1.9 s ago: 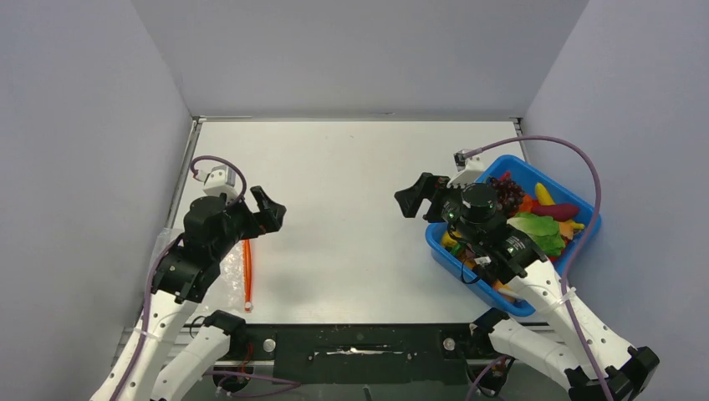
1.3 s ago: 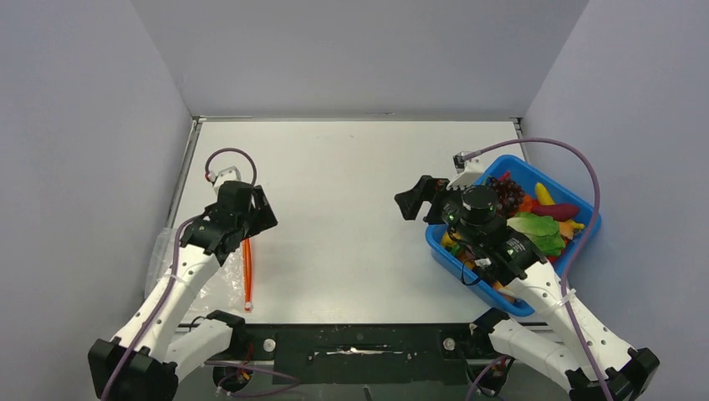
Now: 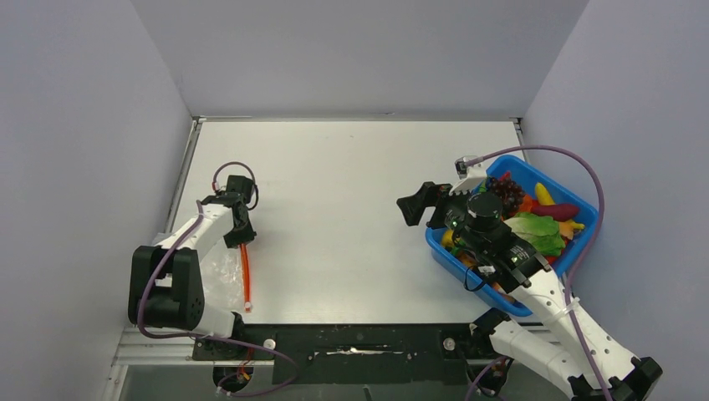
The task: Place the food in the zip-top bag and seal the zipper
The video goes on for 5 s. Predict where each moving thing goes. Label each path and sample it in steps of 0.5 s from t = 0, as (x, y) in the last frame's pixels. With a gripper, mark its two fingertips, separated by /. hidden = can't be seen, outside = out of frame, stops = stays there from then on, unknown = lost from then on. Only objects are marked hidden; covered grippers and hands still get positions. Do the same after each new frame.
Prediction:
clear zip-top bag with orange zipper: (202, 269) (209, 269) (240, 255) (274, 237) (294, 225) (305, 221) (320, 208) (325, 204) (324, 200) (322, 192) (324, 179)
robot's left gripper: (237, 246)/(241, 244) (245, 244)/(245, 244) (275, 229)/(275, 229) (303, 206)/(303, 206) (316, 198)/(316, 198) (314, 200)/(314, 200) (317, 196)/(328, 195) (321, 192)/(335, 193) (323, 202)/(329, 203) (320, 196)/(320, 196) (302, 176)/(302, 176)
robot's right gripper: (399, 200)/(428, 197) (400, 202)/(429, 199) (394, 203)/(421, 205) (365, 215)/(377, 215) (327, 220)/(339, 218) (339, 215)/(339, 215) (344, 206)/(344, 206) (340, 201)/(340, 201) (338, 200)/(338, 200) (334, 198)/(334, 198) (353, 197)/(353, 197)

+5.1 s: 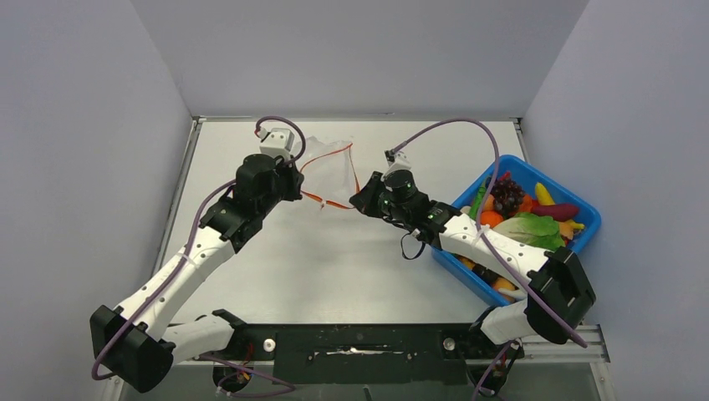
clear zip-top bag with orange zipper: (326, 174) (318, 194) (321, 196) (322, 192) (323, 189) (305, 209) (301, 219) stops
robot's left gripper: (302, 175)/(302, 175) (307, 185)/(314, 186) (317, 192)/(330, 196) (311, 177)/(311, 177) (303, 179)/(303, 179) (307, 194)/(307, 194) (300, 206)/(300, 206) (299, 212)/(299, 212) stops
robot's right gripper: (354, 200)/(354, 200) (348, 200)/(348, 200) (345, 201)/(345, 201) (353, 206)/(353, 206) (350, 208)/(353, 208) (353, 190)/(369, 190) (418, 189)/(438, 191) (463, 201)/(477, 204) (484, 190)/(493, 193) (482, 184)/(491, 188) (479, 181)/(486, 184)

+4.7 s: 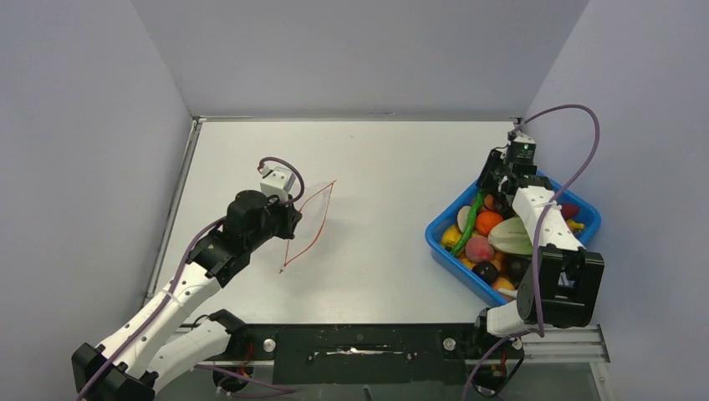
clear zip-top bag with orange zipper: (302, 224) (302, 224) (302, 224) (302, 224) (302, 224) (302, 224) (304, 222) (310, 217) (320, 213) (327, 216) (329, 218)
long green chili pepper: (474, 213) (474, 213) (474, 213) (474, 213) (474, 213) (475, 213) (478, 210) (481, 198) (470, 179) (435, 172) (384, 175)
robot's left gripper: (301, 214)/(301, 214) (301, 214)/(301, 214) (301, 214)/(301, 214) (301, 214)/(301, 214) (301, 215)/(301, 215) (302, 215)/(302, 215) (302, 215)/(302, 215) (310, 206)/(310, 206) (319, 206)/(319, 206) (325, 210)/(325, 210) (327, 210)/(327, 210)
robot's right gripper: (480, 182)/(490, 185) (480, 182)/(486, 184) (480, 192)/(487, 195) (480, 193)/(487, 196) (480, 193)/(485, 195) (484, 192)/(488, 194) (485, 184)/(489, 185) (491, 166)/(495, 166) (475, 153)/(479, 151) (444, 146)/(447, 143) (376, 162)/(378, 158)

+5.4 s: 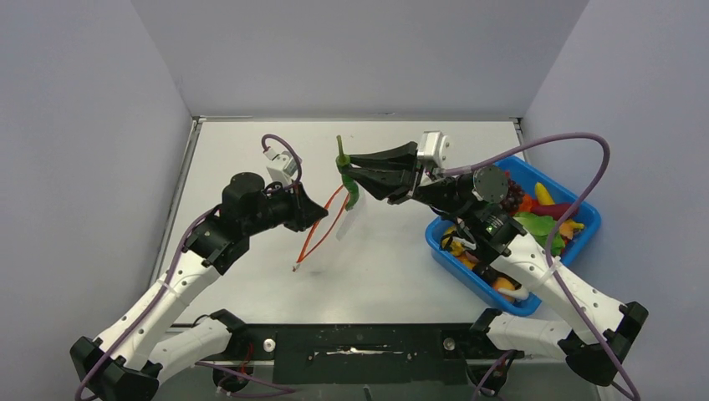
clear zip-top bag with orange zipper: (329, 219) (329, 220) (330, 222) (336, 225) (344, 225) (349, 223) (352, 224) (348, 229) (336, 229) (317, 216) (300, 202)
long green chili pepper: (348, 176) (342, 176) (341, 182) (345, 209) (341, 230) (341, 232) (348, 228) (351, 230) (334, 241) (314, 238) (295, 224)
robot's left gripper: (327, 211)/(327, 211) (327, 211)/(327, 211) (327, 211)/(327, 211) (329, 216)/(329, 216) (331, 219)/(331, 219) (333, 222)/(333, 222) (331, 229)/(331, 229) (331, 230)/(331, 230) (328, 226)/(328, 226) (307, 206)/(307, 206) (282, 182)/(282, 182)
robot's right gripper: (344, 164)/(346, 159) (337, 154)/(339, 149) (336, 178)/(338, 174) (330, 212)/(330, 208) (332, 233)/(331, 229) (332, 240)/(331, 237) (336, 239)/(334, 235) (341, 236)/(339, 232) (339, 243)/(334, 226) (340, 202)/(354, 191) (335, 192)/(350, 194)

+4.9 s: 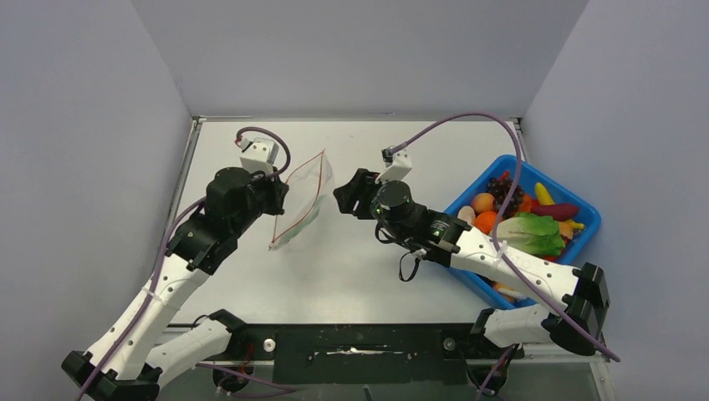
clear zip-top bag with orange zipper: (301, 200) (297, 206) (302, 218) (302, 220) (302, 220) (302, 220) (302, 220) (302, 220) (305, 220) (311, 220) (315, 220)
brown mushroom with pale underside: (466, 219) (466, 219) hidden hidden hidden hidden hidden hidden (441, 196) (383, 198) (342, 204)
robot's left gripper: (286, 185)/(286, 185) (293, 193)/(293, 193) (303, 206)/(303, 206) (303, 210)/(303, 210) (304, 210)/(304, 210) (304, 210)/(304, 210) (304, 211)/(304, 211) (304, 211)/(304, 211) (306, 210)/(306, 210) (312, 209)/(312, 209) (314, 209)/(314, 209)
robot's right gripper: (338, 191)/(353, 192) (341, 192)/(357, 194) (407, 196)/(422, 197) (447, 210)/(459, 211) (457, 220)/(468, 221) (459, 224)/(469, 225) (462, 223)/(466, 223) (461, 217)/(466, 218) (437, 203)/(441, 203) (380, 201)/(384, 200) (333, 217)/(336, 216)

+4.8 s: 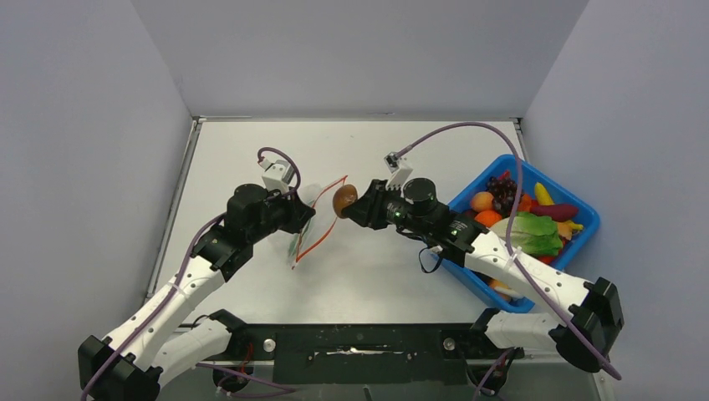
brown mushroom with pale underside: (346, 200) (334, 209) (321, 220) hidden hidden hidden (286, 235) stops
robot's left gripper: (314, 209)/(314, 209) (315, 210)/(315, 210) (316, 209)/(316, 209) (315, 208)/(315, 208) (316, 209)/(316, 209) (297, 188)/(297, 188) (305, 212)/(305, 212) stops
robot's right gripper: (344, 211)/(348, 211) (330, 223)/(333, 223) (325, 216)/(336, 215) (337, 218)/(349, 220) (339, 218)/(345, 219) (328, 204)/(328, 204) (336, 218)/(336, 218) (340, 216)/(350, 216) (363, 194)/(389, 197) (424, 192)/(454, 210) (486, 198)/(503, 230)

